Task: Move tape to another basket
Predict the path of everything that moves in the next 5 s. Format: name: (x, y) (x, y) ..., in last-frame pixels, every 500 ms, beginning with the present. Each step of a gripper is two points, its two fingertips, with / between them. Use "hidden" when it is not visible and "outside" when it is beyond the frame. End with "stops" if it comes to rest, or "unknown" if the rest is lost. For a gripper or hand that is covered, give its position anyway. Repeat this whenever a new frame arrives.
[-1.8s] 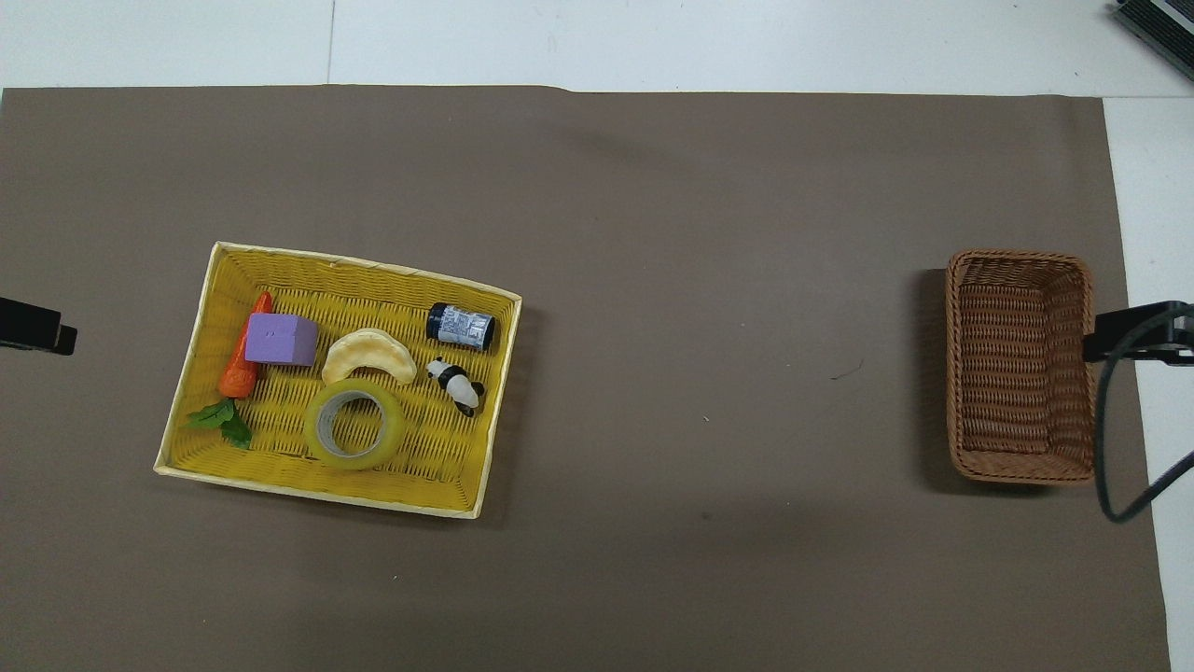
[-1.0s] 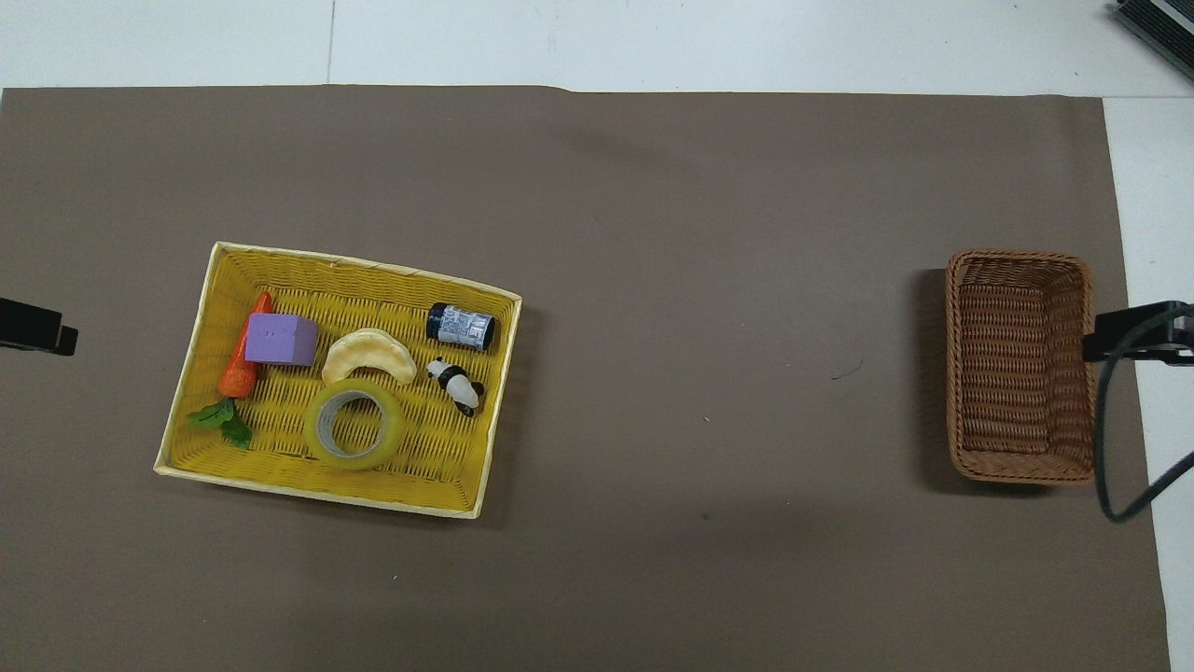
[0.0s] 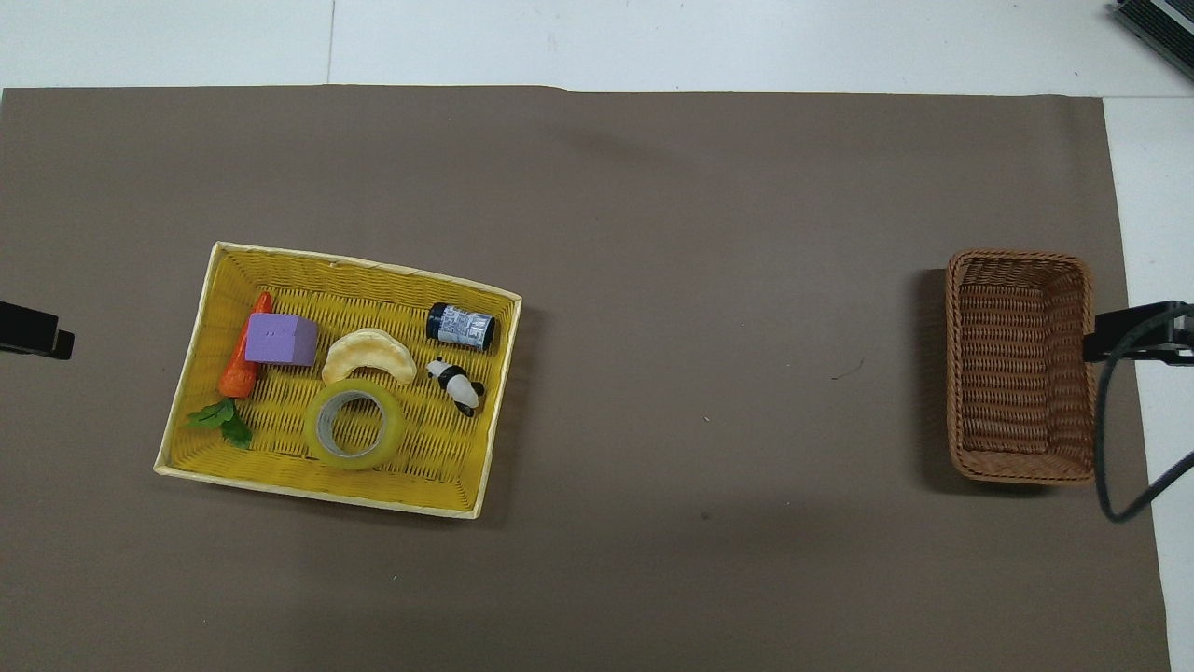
yellow tape roll: (354, 424) (354, 424) (354, 424) (354, 424) (354, 424) (354, 424) (358, 422) (352, 402) (349, 378) (400, 371) (541, 401)
robot's left gripper: (56, 343)/outside (78, 342)/outside (162, 340)/(51, 344) (252, 340)/(156, 351) (292, 370)/(212, 382) (325, 412)/(261, 423) (338, 424)/(310, 430) (320, 399)/(303, 403) (288, 367)/(269, 371) (362, 376)/(343, 379) (515, 397)/(497, 401)
robot's right gripper: outside/(1092, 350) outside/(1092, 350) outside/(1092, 350) outside/(1092, 350) outside/(1092, 350) outside/(1093, 350) outside/(1093, 350) outside/(1093, 350) outside/(1093, 350) outside/(1095, 350) (1180, 364)/(1070, 349)

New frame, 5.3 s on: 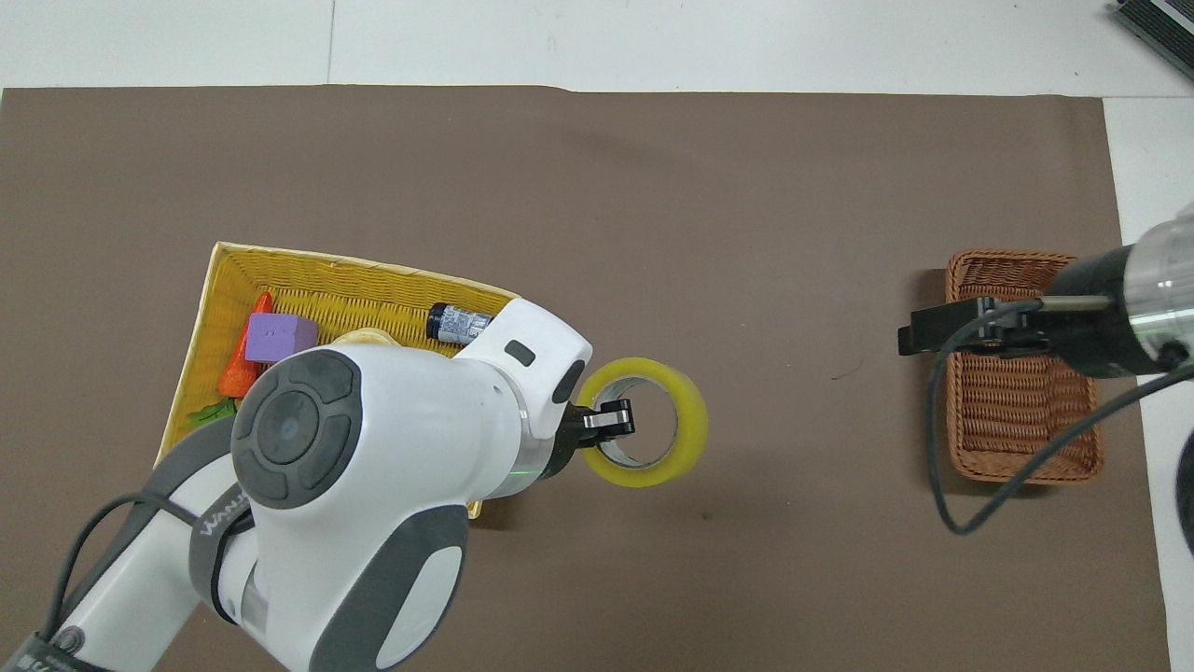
yellow tape roll: (640, 422) (705, 444) (748, 433) (784, 416) (804, 409) (838, 399) (916, 383) (1009, 369) (1037, 368) stops
robot's left gripper: (593, 423)/(574, 426) (665, 447)/(646, 451) (708, 433)/(688, 438) (752, 413)/(731, 418) (769, 409)/(734, 418) (703, 362)/(618, 396) (510, 301)/(429, 331) (342, 284)/(258, 295) (183, 303)/(81, 299) (165, 308)/(61, 303) (166, 308)/(62, 303)
robot's right gripper: (1008, 345)/(916, 341) (859, 375)/(794, 373) (831, 398)/(776, 404) (831, 396)/(784, 407) (806, 405)/(798, 407) (834, 399)/(834, 399) (955, 375)/(955, 375) (1022, 367)/(1022, 367) (1020, 370)/(1020, 370) (1017, 368)/(1012, 370) (1045, 350)/(1024, 362)

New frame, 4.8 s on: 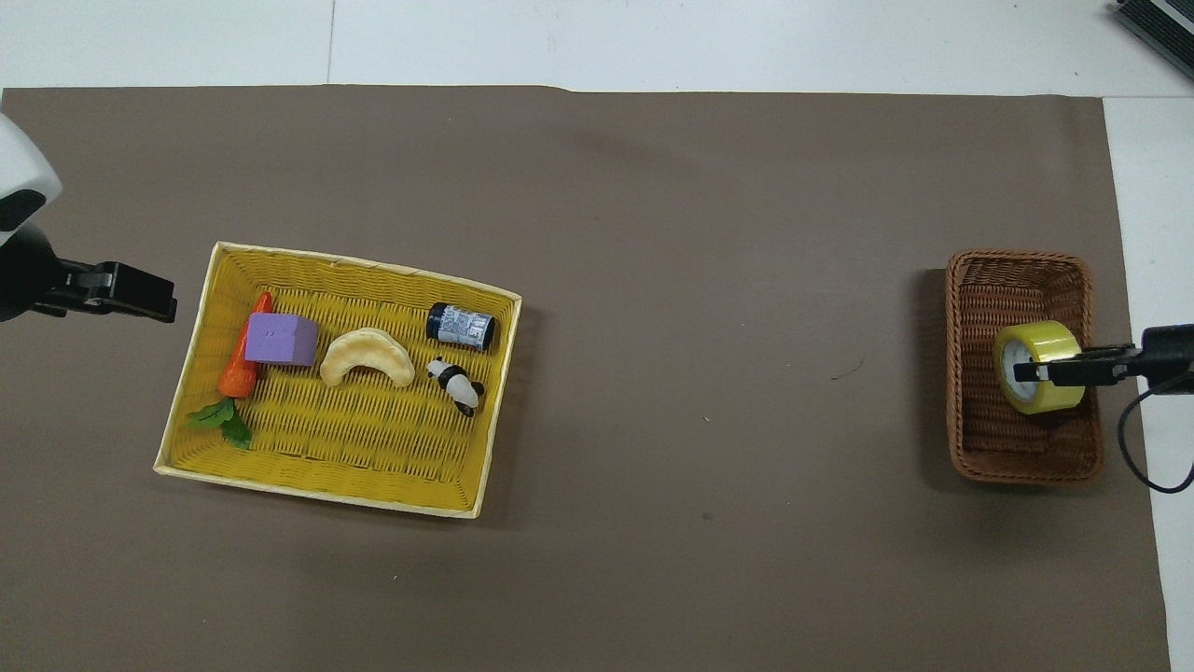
yellow tape roll: (1039, 366) (1039, 354) (1032, 283) (1007, 318) (1000, 329) stops
robot's left gripper: (166, 308)/(62, 303) (155, 307)/(51, 303) (156, 306)/(52, 299) (149, 316)/(41, 308) (122, 315)/(13, 311) (113, 315)/(3, 312) stops
robot's right gripper: (1029, 362)/(1014, 370) (1072, 305)/(1038, 327) (1087, 288)/(1038, 310) (1089, 324)/(1041, 346) (1094, 314)/(1028, 324) (1016, 313)/(935, 309) (1126, 306)/(1028, 290) outside/(1153, 341) outside/(1123, 370) outside/(1132, 379) outside/(1112, 383)

